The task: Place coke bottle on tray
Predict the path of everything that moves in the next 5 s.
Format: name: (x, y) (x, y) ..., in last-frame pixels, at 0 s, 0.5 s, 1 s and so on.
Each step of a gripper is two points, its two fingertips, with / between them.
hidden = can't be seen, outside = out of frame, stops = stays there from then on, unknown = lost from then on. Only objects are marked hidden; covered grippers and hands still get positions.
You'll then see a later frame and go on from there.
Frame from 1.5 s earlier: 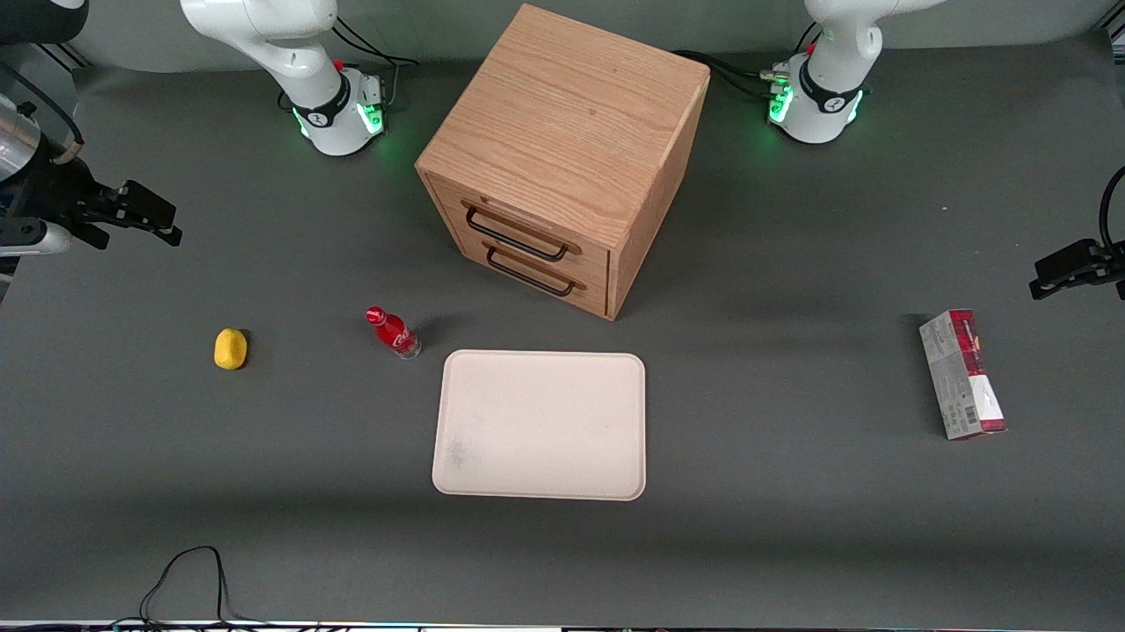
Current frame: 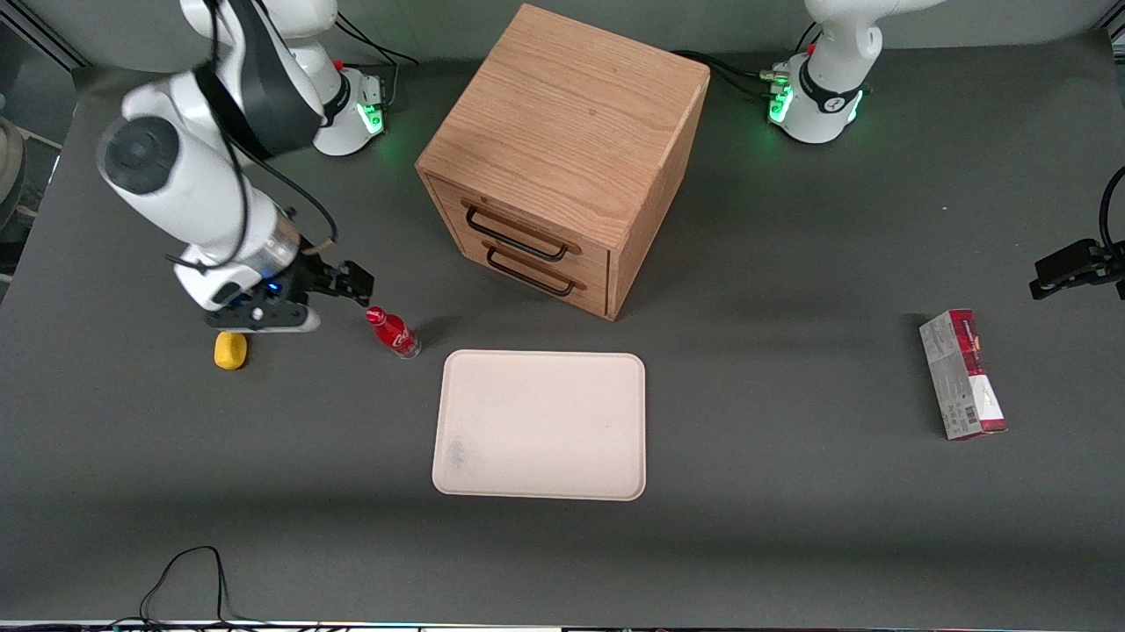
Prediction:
red coke bottle: (394, 332) (394, 332) (394, 332) (388, 334) (379, 337) (363, 342) (399, 393) (446, 453) (464, 455) stops
gripper: (312, 304)/(368, 303) (359, 319)/(408, 317) (363, 318)/(404, 316) (374, 321)/(390, 320) (351, 323)/(369, 322) (330, 320)/(352, 318) (368, 382)/(389, 378) (427, 442)/(446, 437) (441, 442)/(459, 438) (425, 445)/(474, 436) (397, 442)/(455, 435)

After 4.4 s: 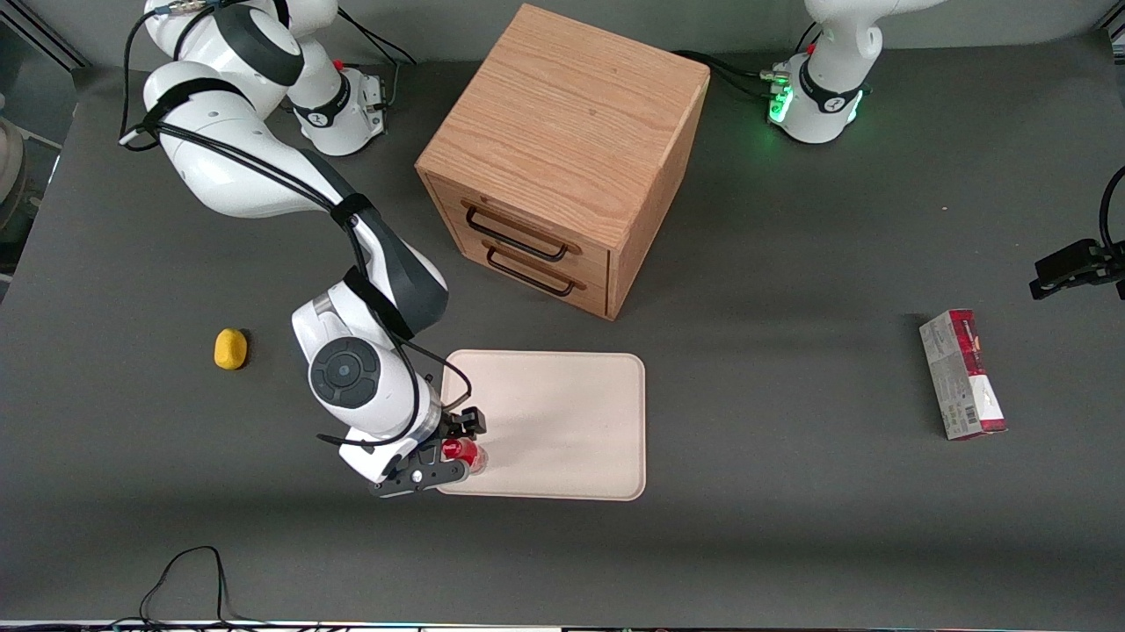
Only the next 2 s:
gripper: (427, 445)/(471, 436) (406, 446)/(463, 439) (305, 363)/(368, 359) (198, 260)/(259, 260) (180, 238)/(242, 237)

